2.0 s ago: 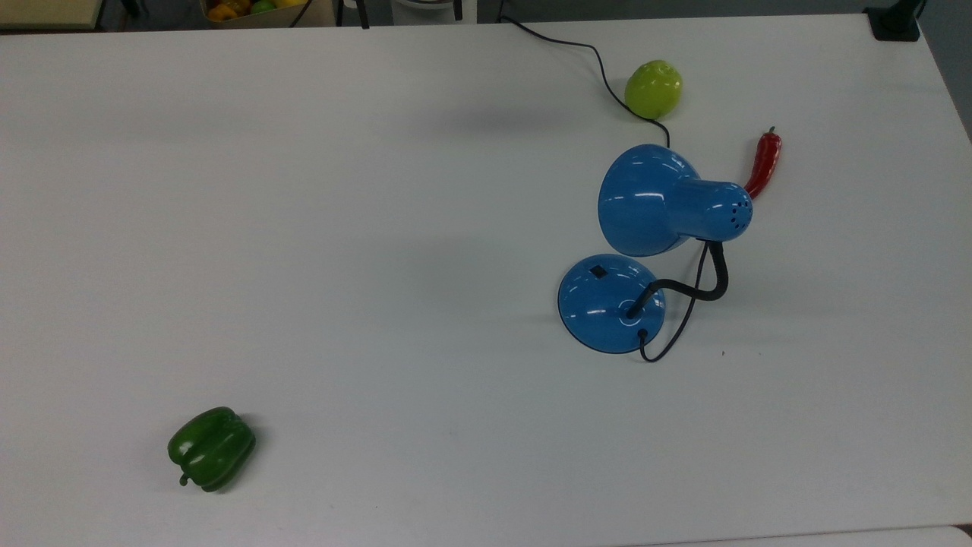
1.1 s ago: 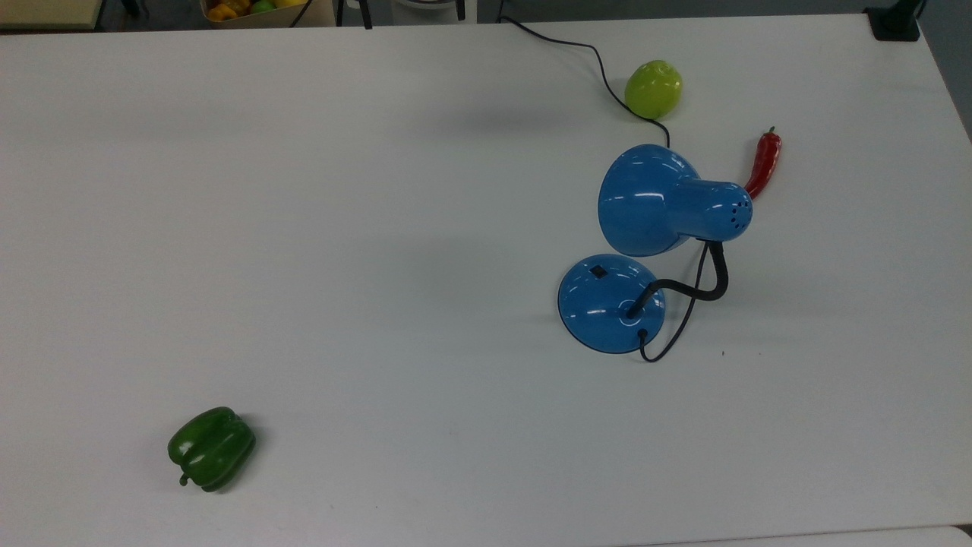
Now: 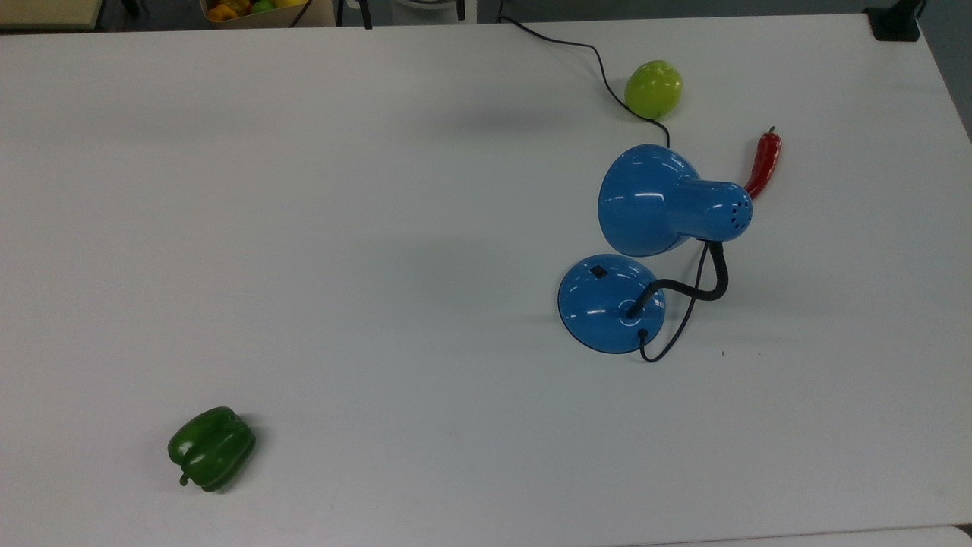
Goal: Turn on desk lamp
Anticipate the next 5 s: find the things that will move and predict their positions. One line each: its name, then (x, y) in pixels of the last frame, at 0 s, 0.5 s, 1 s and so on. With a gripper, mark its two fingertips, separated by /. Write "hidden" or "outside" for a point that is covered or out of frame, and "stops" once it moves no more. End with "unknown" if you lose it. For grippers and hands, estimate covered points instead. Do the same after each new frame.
gripper: (377, 24)/(459, 17) (399, 31)/(450, 27) (428, 36)/(429, 36) (438, 46)/(439, 46) (465, 71)/(466, 71) (494, 113)/(495, 113) (513, 157)/(513, 157) (514, 171)/(515, 171) (523, 185)/(524, 185) (552, 222)/(552, 222) (577, 246)/(578, 245)

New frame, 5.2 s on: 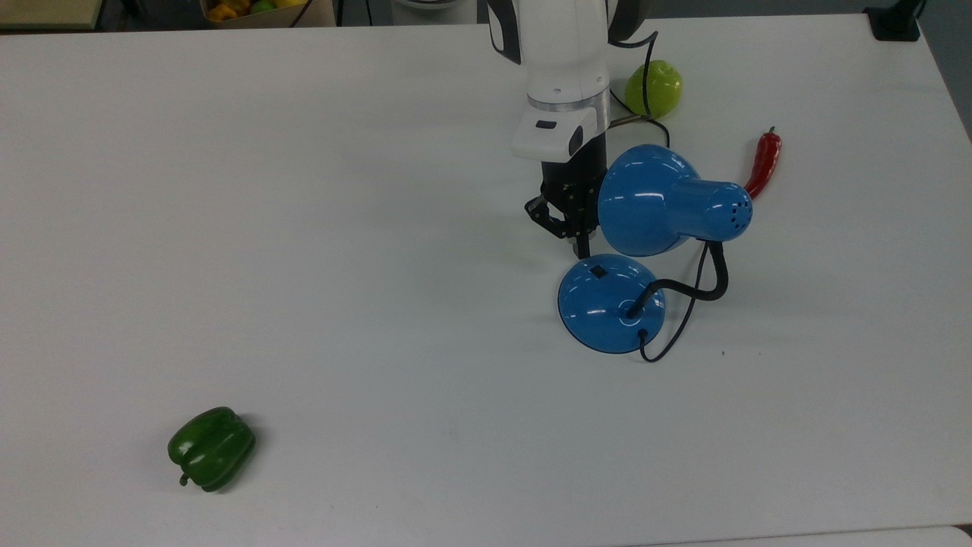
gripper: (582, 256)/(582, 256) (587, 271)/(587, 271) (595, 271)/(595, 271) (603, 273)/(604, 273) (604, 274)/(604, 274) (606, 278)/(606, 278) (605, 266)/(606, 266) (576, 193)/(579, 192) (497, 104)/(554, 100) (423, 1)/(502, 5) outside

